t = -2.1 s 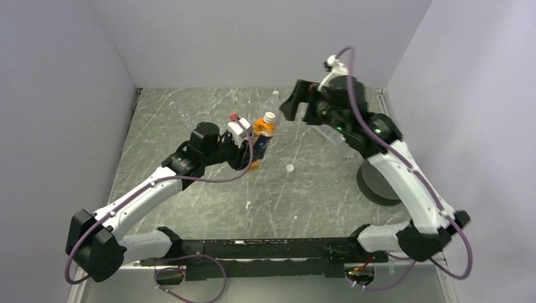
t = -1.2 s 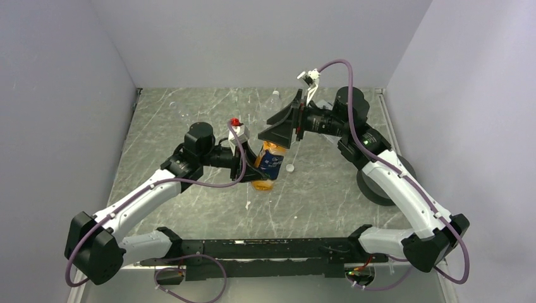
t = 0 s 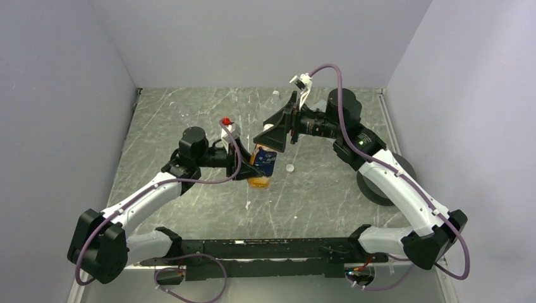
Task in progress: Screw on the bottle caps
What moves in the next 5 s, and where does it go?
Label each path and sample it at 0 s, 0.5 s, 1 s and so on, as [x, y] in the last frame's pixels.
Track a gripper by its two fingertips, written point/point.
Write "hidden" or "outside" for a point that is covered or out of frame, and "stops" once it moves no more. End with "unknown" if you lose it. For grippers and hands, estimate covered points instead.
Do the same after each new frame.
orange drink bottle: [264, 158] [257, 153] [255, 170] [255, 179] [255, 180] [255, 180] [257, 177] [259, 154] [259, 145] [259, 148] [265, 147]
robot's left gripper: [261, 166]/[262, 173] [255, 165]/[256, 171] [252, 180]/[248, 188] [254, 187]/[250, 194] [254, 188]/[250, 196] [254, 188]/[250, 196] [256, 186]/[252, 194] [252, 161]/[255, 168] [247, 149]/[253, 156] [252, 155]/[257, 162] [258, 154]/[262, 162]
robot's right gripper: [254, 139]/[263, 123] [265, 142]/[276, 124] [266, 141]/[274, 126] [263, 141]/[267, 129] [267, 135]/[274, 119] [256, 152]/[257, 140] [255, 148]/[256, 142] [259, 123]/[266, 121] [252, 115]/[279, 114] [259, 134]/[284, 124] [264, 141]/[275, 136]

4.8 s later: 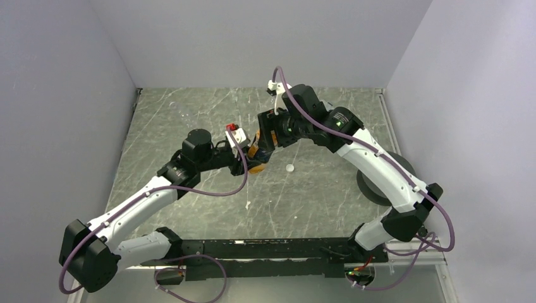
orange drink bottle: [261, 149] [272, 143] [300, 139] [313, 137] stops
robot's left gripper: [257, 154]/[261, 162] [254, 146]/[265, 166] [234, 135]/[253, 149] [226, 138]/[246, 147] [225, 138]/[245, 146] [225, 139]/[245, 148] [226, 141]/[246, 149] [231, 125]/[252, 132] [249, 118]/[267, 125] [255, 118]/[272, 124] [257, 117]/[275, 121]
robot's right gripper: [260, 143]/[278, 136] [275, 134]/[287, 131] [310, 130]/[322, 129] [312, 127]/[323, 127] [312, 129]/[325, 129] [309, 130]/[327, 130] [306, 131]/[329, 131] [307, 118]/[333, 119] [321, 106]/[349, 110] [326, 110]/[355, 114] [323, 111]/[352, 114]

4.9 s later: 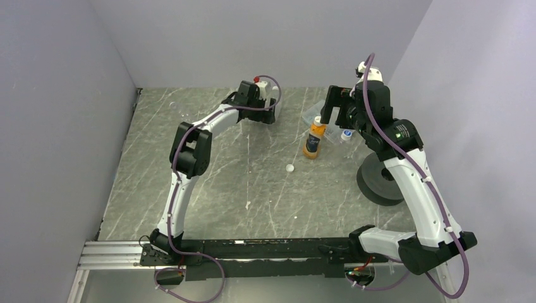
clear bottle with white cap: [271, 110] [271, 110] [271, 107] [260, 105] [248, 103] [250, 112] [253, 115] [258, 118] [258, 121] stops
robot's left gripper: [257, 117]/[275, 121] [262, 104]/[280, 109] [265, 115]/[272, 117] [247, 119]/[249, 119] [242, 121]/[242, 122] [246, 129]/[245, 130] [249, 135]/[248, 136] [253, 133]/[253, 136] [247, 127]/[256, 140] [246, 122]/[262, 143] [250, 113]/[268, 133]
robot's right gripper: [324, 111]/[352, 114] [322, 113]/[350, 116] [320, 115]/[348, 118] [303, 113]/[328, 112] [278, 113]/[295, 102] [257, 102]/[272, 91] [257, 92]/[261, 89] [265, 79]/[272, 79] [264, 86]/[273, 87] [259, 88]/[269, 89] [257, 91]/[267, 92]

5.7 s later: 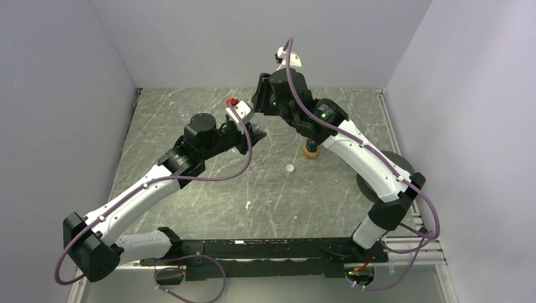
clear bottle with white cap: [256, 124] [237, 127] [230, 135] [245, 131] [263, 124] [282, 118] [289, 116] stops
clear plastic bottle: [183, 113] [183, 113] [183, 113] [183, 113] [183, 113] hidden hidden [216, 122] [258, 138] stops
robot's left gripper: [261, 128]/[264, 132] [232, 126]/[241, 132] [233, 141]/[239, 147] [228, 131]/[236, 135] [212, 114]/[233, 112] [173, 125]/[192, 115] [194, 132]/[199, 130] [224, 120]/[229, 124] [251, 151]/[253, 159] [249, 147]/[252, 155] [249, 147]/[252, 155]
robot's right gripper: [254, 98]/[266, 99] [269, 116]/[297, 114] [277, 164]/[301, 160] [274, 155]/[298, 152] [277, 156]/[302, 155] [276, 158]/[300, 155] [276, 158]/[300, 156] [286, 123]/[308, 125] [274, 109]/[292, 110] [273, 112]/[288, 114] [275, 115]/[281, 116]

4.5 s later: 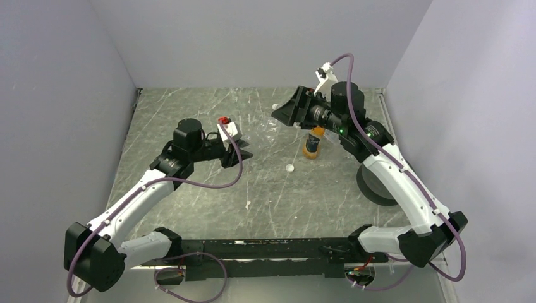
clear plastic bottle: [260, 136] [260, 136] [258, 137] [256, 138] [247, 136] [233, 136] [233, 136] [232, 136] [233, 137] [239, 143] [249, 153]
white bottle cap: [290, 168] [290, 168] [290, 168] [290, 168] [290, 168] hidden hidden hidden hidden hidden [276, 179]
robot's left gripper: [249, 147]/[252, 155] [248, 146]/[252, 156] [253, 142]/[260, 164] [261, 148]/[263, 156] [243, 144]/[248, 151] [229, 141]/[235, 148] [227, 143]/[234, 150] [227, 144]/[233, 151] [226, 146]/[233, 152] [226, 146]/[233, 153] [245, 164]/[251, 167]
robot's right gripper: [274, 113]/[288, 114] [275, 115]/[281, 116] [269, 123]/[275, 122] [265, 126]/[271, 124] [277, 131]/[302, 129] [290, 167]/[309, 167] [290, 167]/[301, 167] [291, 168]/[298, 168] [291, 172]/[296, 172] [289, 177]/[294, 178] [281, 180]/[282, 180]

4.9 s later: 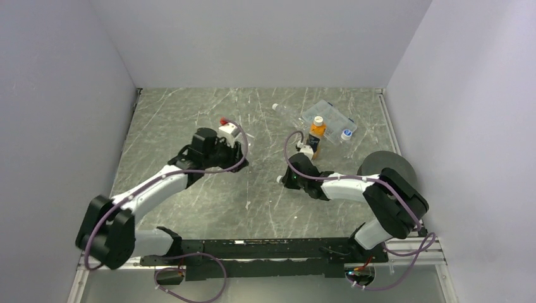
clear plastic bottle: [244, 147] [257, 157] [262, 159] [264, 161] [266, 160] [268, 159] [265, 160] [263, 163] [254, 166] [248, 169] [242, 172]
white bottle cap: [280, 178] [269, 179] [266, 181] [266, 183] [269, 188] [272, 193] [276, 194] hidden [257, 187] [254, 186] [250, 185]
robot's left gripper: [242, 160]/[248, 163] [255, 173]/[262, 174] [259, 175]/[265, 176] [260, 177]/[267, 177] [262, 179]/[268, 178] [267, 176]/[274, 176] [262, 175]/[269, 175] [258, 181]/[265, 181] [255, 182]/[262, 181] [240, 179]/[247, 176] [240, 185]/[247, 181]
robot's right gripper: [283, 180]/[284, 180] [272, 181]/[273, 181] [269, 181]/[270, 181] [270, 180]/[273, 181] [273, 181]/[275, 181] [274, 181]/[276, 181] [278, 187]/[282, 187] [277, 195]/[279, 194] [266, 188]/[266, 188] [254, 186]/[255, 186] [251, 187]/[252, 187]

